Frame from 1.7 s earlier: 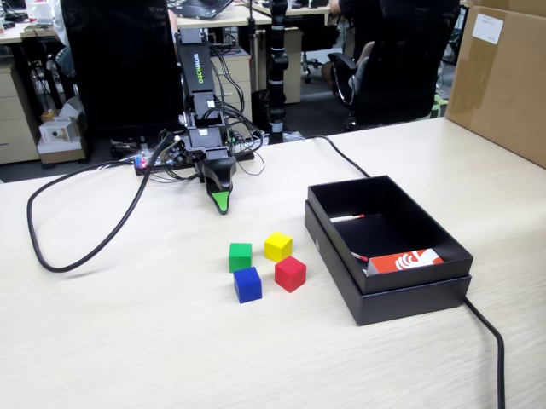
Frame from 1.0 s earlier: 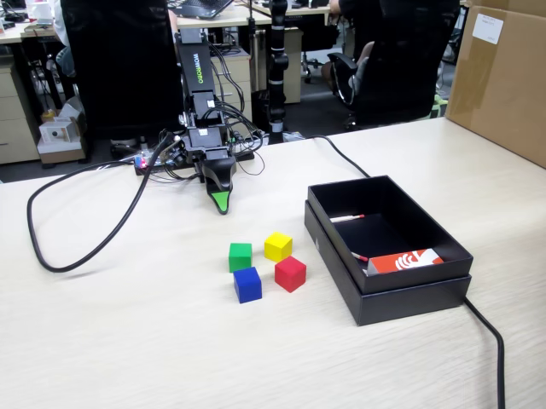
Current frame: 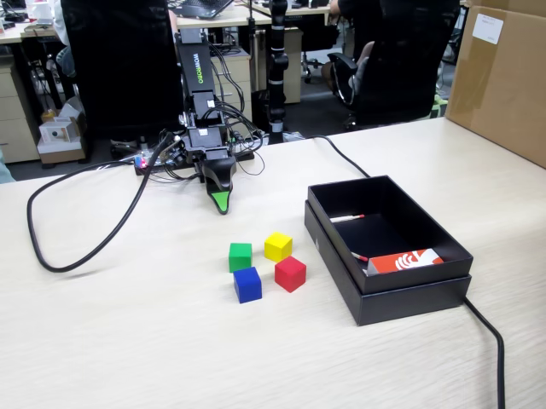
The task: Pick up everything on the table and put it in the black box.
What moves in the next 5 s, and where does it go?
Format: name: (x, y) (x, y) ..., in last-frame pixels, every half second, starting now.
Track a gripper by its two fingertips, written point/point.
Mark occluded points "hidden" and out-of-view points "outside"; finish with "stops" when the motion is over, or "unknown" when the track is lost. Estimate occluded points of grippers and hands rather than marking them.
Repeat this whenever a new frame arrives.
green cube: (241, 257) (241, 257) (241, 257) (241, 257) (246, 247) (259, 222) (272, 197) (325, 179) (351, 215) (356, 228) (356, 228)
robot gripper: (224, 213)/(227, 190) (224, 213)/(227, 190) (224, 216)/(228, 201) (225, 219)/(230, 215) (232, 217)/(239, 220) (249, 208)/(258, 212) (266, 199)/(277, 204) (320, 188)/(336, 189) (343, 217)/(361, 222) (329, 222)/(351, 228) (286, 247)/(303, 259)

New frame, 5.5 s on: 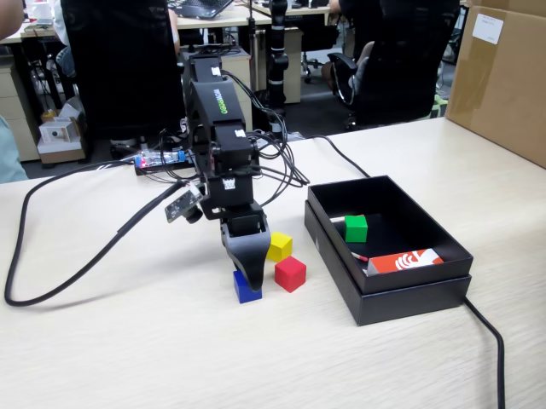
blue cube: (247, 285) (245, 276) (323, 192) (360, 199) (363, 206) stops
yellow cube: (278, 247) (278, 247) (278, 247) (278, 247) (278, 247) (278, 247) (278, 247) (276, 243) (321, 217) (351, 209) (351, 221)
robot gripper: (242, 273)/(256, 291) (241, 278)/(247, 292) (320, 199)/(335, 203) (357, 204)/(375, 207) (346, 202)/(373, 205) (303, 205)/(331, 208) (273, 224)/(300, 235) (271, 236)/(290, 247) (315, 214)/(333, 218) (339, 199)/(360, 199) (329, 199)/(352, 197)

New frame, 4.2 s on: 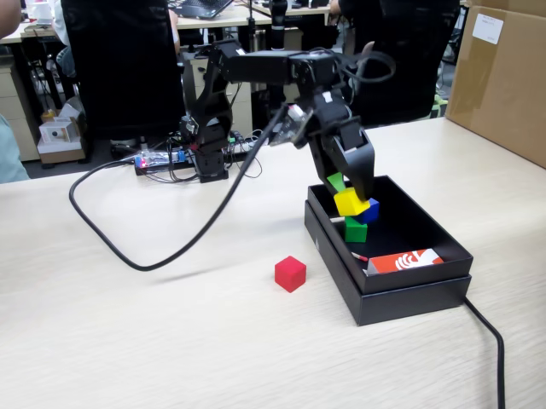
yellow cube: (352, 202) (351, 214) (351, 226) (351, 238) stops
red cube: (290, 273) (290, 273) (290, 273) (290, 273) (290, 273) (287, 269) (330, 194) (346, 201) (352, 218) stops
robot gripper: (345, 199)/(365, 200) (335, 199)/(357, 198) (325, 199)/(349, 196) (315, 199)/(341, 193) (279, 247)/(306, 257) (277, 268)/(295, 282) (323, 203)/(343, 205) (342, 208)/(361, 212) (338, 216)/(374, 215) (273, 167)/(296, 143) (225, 192)/(232, 173)

